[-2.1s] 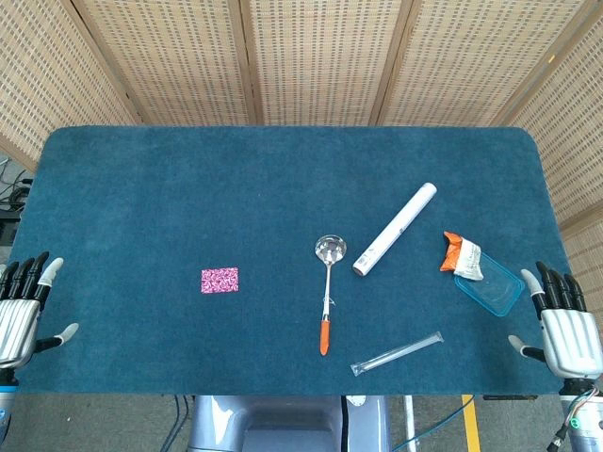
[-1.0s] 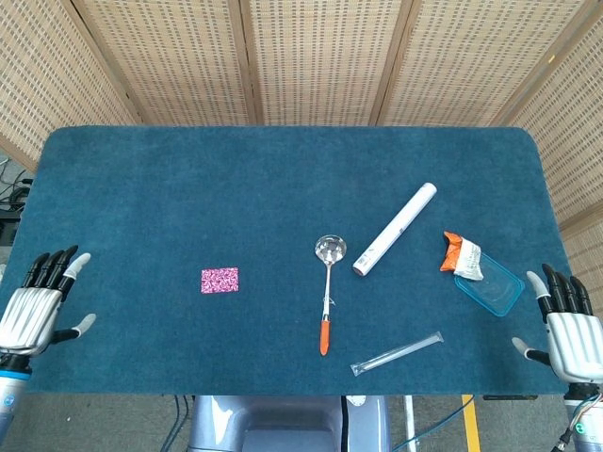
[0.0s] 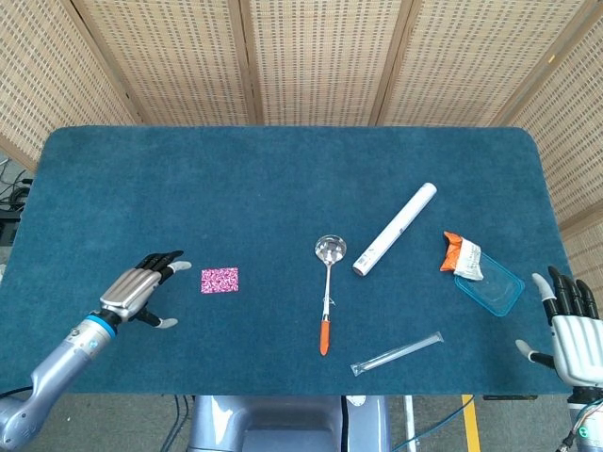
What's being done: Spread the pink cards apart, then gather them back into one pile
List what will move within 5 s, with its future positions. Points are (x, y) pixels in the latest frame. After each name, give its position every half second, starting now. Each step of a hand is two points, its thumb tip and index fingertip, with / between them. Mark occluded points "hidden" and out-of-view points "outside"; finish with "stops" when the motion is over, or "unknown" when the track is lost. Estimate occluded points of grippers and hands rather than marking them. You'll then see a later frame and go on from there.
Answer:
pink patterned card: (220, 280) (220, 280) (220, 280) (220, 280) (220, 284) (220, 293) (223, 305) (227, 315) stops
pink patterned card: (220, 280) (220, 280) (220, 280) (220, 280) (220, 282) (220, 284) (220, 286) (220, 286) (220, 286) (213, 288) (197, 290)
left robot hand: (176, 321)/(189, 265) (203, 330)/(214, 278) (222, 332)/(232, 285) (226, 331)/(236, 286) (226, 336)/(236, 292) (224, 349)/(236, 303) (224, 364)/(239, 318) (225, 372)/(241, 325) (230, 347)/(242, 300) (225, 348)/(237, 302) (207, 350)/(220, 304)
right robot hand: (517, 342)/(534, 275) (519, 342)/(537, 276) (522, 344)/(541, 278) (523, 346)/(542, 279) (524, 347)/(543, 281) (524, 348)/(543, 282) (525, 349)/(546, 283) (526, 349)/(547, 283) (526, 349)/(547, 282) (524, 349)/(546, 283) (521, 347)/(543, 280)

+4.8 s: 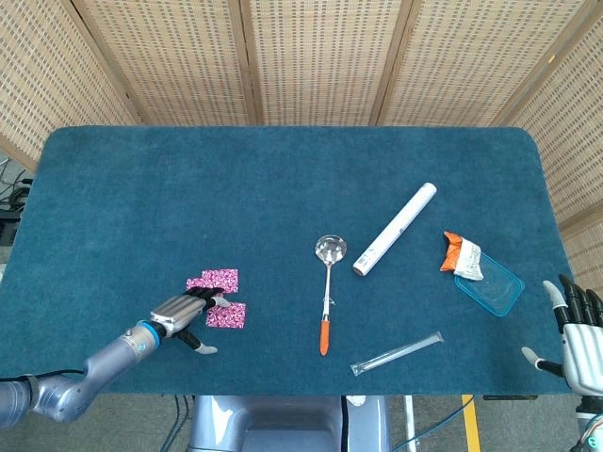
pink patterned card: (204, 289) (187, 291) (187, 291) (188, 289) (179, 291) stops
left robot hand: (216, 350)/(229, 304) (194, 350)/(205, 304) (182, 347)/(191, 300) (197, 349)/(208, 304) (186, 349)/(196, 303) (169, 317)/(179, 274) (159, 295)/(167, 261) (179, 291)/(187, 259) (201, 289)/(209, 260) (214, 291)/(222, 262) (219, 293)/(225, 265)

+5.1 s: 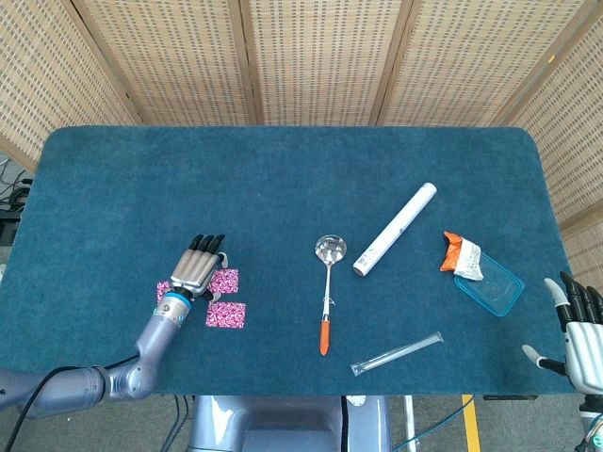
pink patterned card: (220, 281) (220, 281) (220, 281) (220, 281) (221, 281) (221, 283) (223, 295) (226, 310) (225, 315) stops
left robot hand: (220, 294)/(225, 266) (219, 294)/(224, 266) (219, 295)/(223, 266) (219, 294)/(223, 267) (219, 294)/(224, 268) (219, 294)/(224, 270) (219, 306)/(226, 282) (220, 322)/(228, 297) (220, 329)/(230, 300) (214, 326)/(226, 293) (188, 308)/(196, 273)

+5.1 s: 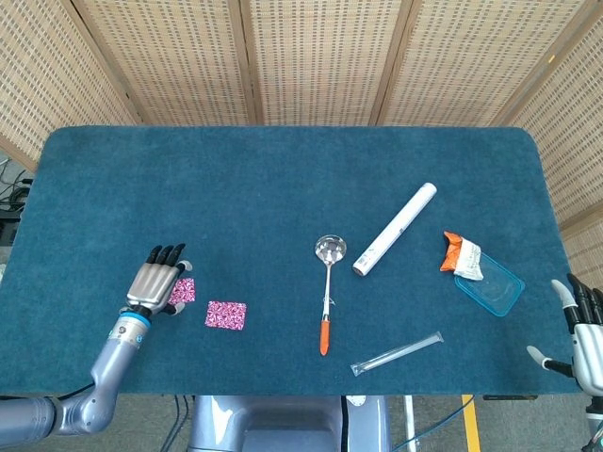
pink patterned card: (176, 292) (176, 292) (176, 292) (176, 292) (176, 292) (176, 292) (176, 292) (178, 292) (186, 293) (209, 304) (225, 314)
left robot hand: (183, 304)/(190, 269) (178, 306)/(184, 274) (177, 307)/(182, 277) (176, 307)/(181, 277) (177, 306)/(181, 278) (177, 305)/(182, 278) (178, 305)/(182, 278) (179, 305)/(183, 278) (187, 307)/(192, 279) (206, 317)/(215, 290) (220, 329)/(233, 297)

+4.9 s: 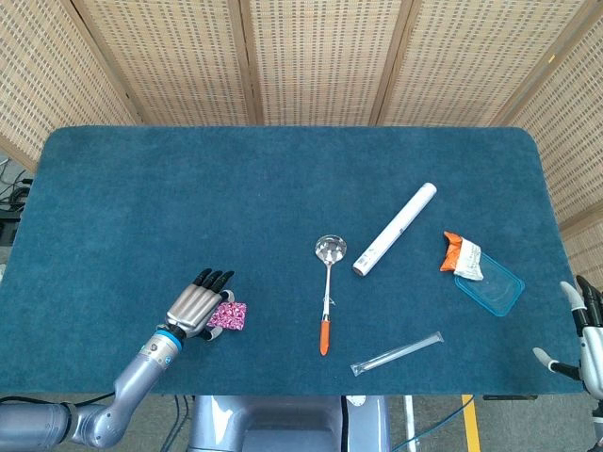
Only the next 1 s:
left robot hand: (220, 329)/(232, 300) (218, 329)/(236, 285) (167, 322)/(174, 269)
right robot hand: (534, 349)/(562, 282) (535, 349)/(562, 282) (524, 347)/(545, 280)

